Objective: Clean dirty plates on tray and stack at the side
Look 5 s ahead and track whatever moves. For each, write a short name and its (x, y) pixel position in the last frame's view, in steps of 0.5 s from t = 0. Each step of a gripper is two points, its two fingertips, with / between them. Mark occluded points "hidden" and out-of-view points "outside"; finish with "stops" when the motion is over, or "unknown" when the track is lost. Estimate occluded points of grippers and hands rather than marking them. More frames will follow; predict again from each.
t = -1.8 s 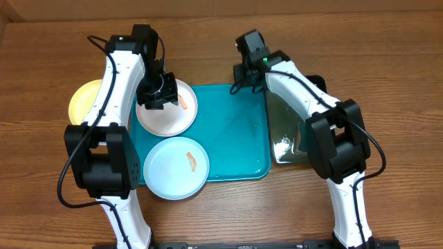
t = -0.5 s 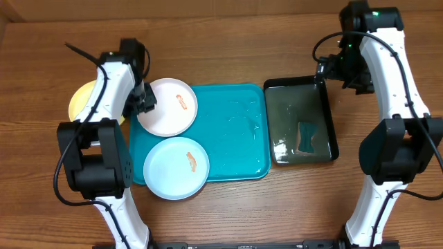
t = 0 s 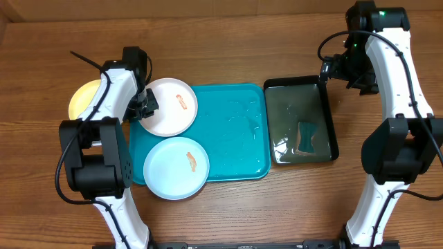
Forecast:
pale pink plate: (167, 107) (172, 107) (204, 107) (227, 114) (226, 116) stops
robot's left gripper: (136, 119)/(142, 117) (143, 120)/(143, 119) (175, 116)/(175, 116) (198, 118)/(198, 118) (193, 119)/(193, 119) stops
robot's right gripper: (323, 90)/(359, 96) (323, 90)/(359, 96) (323, 90)/(359, 96) (323, 90)/(359, 96) (323, 90)/(359, 96) (311, 93)/(342, 102) (295, 119)/(320, 125) (303, 134)/(318, 137) (318, 110)/(340, 116) (306, 128)/(329, 134) (301, 136)/(319, 140)

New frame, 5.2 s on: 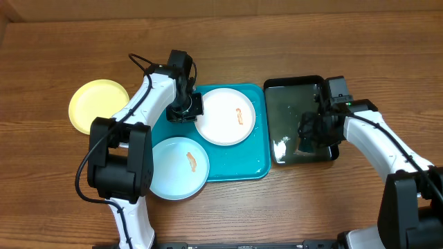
green sponge: (306, 138) (306, 138) (307, 139) (307, 139) (308, 135) (307, 131) (299, 130) (298, 131) (298, 133) (259, 104) (238, 102)
robot's right gripper: (300, 136)/(317, 139) (301, 142)/(314, 144) (304, 143)/(311, 145) (304, 143)/(311, 145) (308, 135)/(308, 135) (310, 126)/(310, 126) (298, 131)/(299, 131) (298, 132)/(298, 132) (297, 135)/(297, 135) (263, 90)/(263, 90) (241, 111)/(241, 111)

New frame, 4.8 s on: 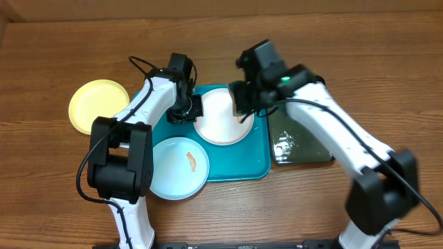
pale pink plate: (224, 116) (224, 116) (224, 116) (224, 116) (224, 116) (224, 116) (224, 116) (224, 116) (224, 116) (222, 109) (233, 94)
green sponge: (237, 99) (240, 107) (242, 113) (237, 116) (230, 109) (279, 109) (307, 132) (306, 138) stops
robot's left gripper: (193, 121)/(193, 121) (193, 121)/(193, 121) (193, 121)/(193, 121) (193, 121)/(193, 121) (193, 121)/(193, 120) (193, 120)/(193, 120) (193, 120)/(193, 120) (191, 120)/(196, 119) (191, 121)/(197, 120) (192, 125)/(192, 124) (190, 82)/(190, 82)
robot's right gripper: (240, 102)/(240, 102) (245, 112)/(245, 112) (247, 117)/(247, 117) (242, 120)/(242, 120) (220, 120)/(220, 120) (278, 109)/(278, 109) (305, 135)/(305, 135) (297, 128)/(320, 129) (350, 113)/(382, 127) (359, 98)/(390, 113) (361, 91)/(392, 105)

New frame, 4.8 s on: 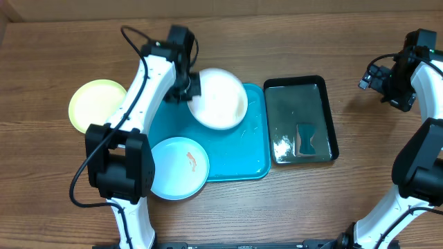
pale pink plate: (217, 99) (256, 86) (287, 74) (307, 61) (308, 68) (286, 84) (246, 93) (137, 90) (98, 102) (100, 104) (99, 106)
robot's left gripper: (188, 98)/(188, 98) (220, 77)/(220, 77) (261, 72)/(261, 72) (300, 54)/(301, 54) (296, 54)/(297, 54) (273, 89)/(273, 89) (211, 94)/(211, 94) (109, 107)/(109, 107) (65, 120)/(65, 120) (68, 119)/(71, 116) (71, 134)/(86, 114)

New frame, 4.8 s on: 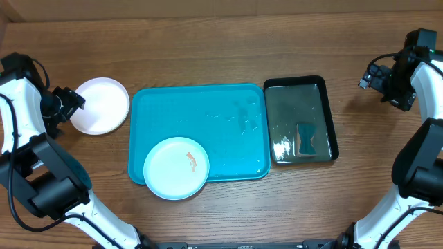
light blue plate: (176, 168) (176, 168) (176, 168) (176, 168) (176, 168) (176, 168) (176, 168) (181, 158) (198, 141) (215, 136) (215, 136)
robot's left gripper: (61, 130)/(79, 108) (111, 135)/(111, 135) (153, 143)/(153, 143) (141, 170)/(145, 167) (136, 177)/(148, 167) (141, 179)/(149, 174) (142, 181)/(148, 177) (149, 180)/(149, 180) (168, 152)/(168, 152) (180, 150)/(183, 149) (176, 141)/(187, 137)

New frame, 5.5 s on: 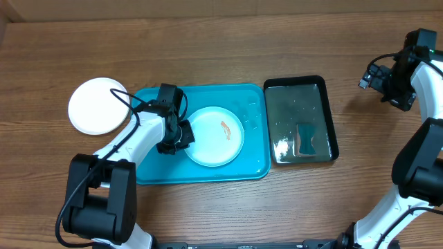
robot's left gripper: (181, 145)/(184, 144) (182, 136)/(190, 133) (181, 137)/(187, 135) (183, 136)/(186, 135) (184, 137)/(187, 136) stops
robot's right gripper: (361, 91)/(392, 105) (361, 91)/(392, 105) (361, 91)/(392, 105) (361, 91)/(392, 105) (361, 90)/(392, 105) (361, 89)/(391, 104) (339, 94)/(358, 111) (313, 116)/(334, 125) (298, 141)/(320, 141) (299, 145)/(315, 146) (305, 144)/(307, 144)

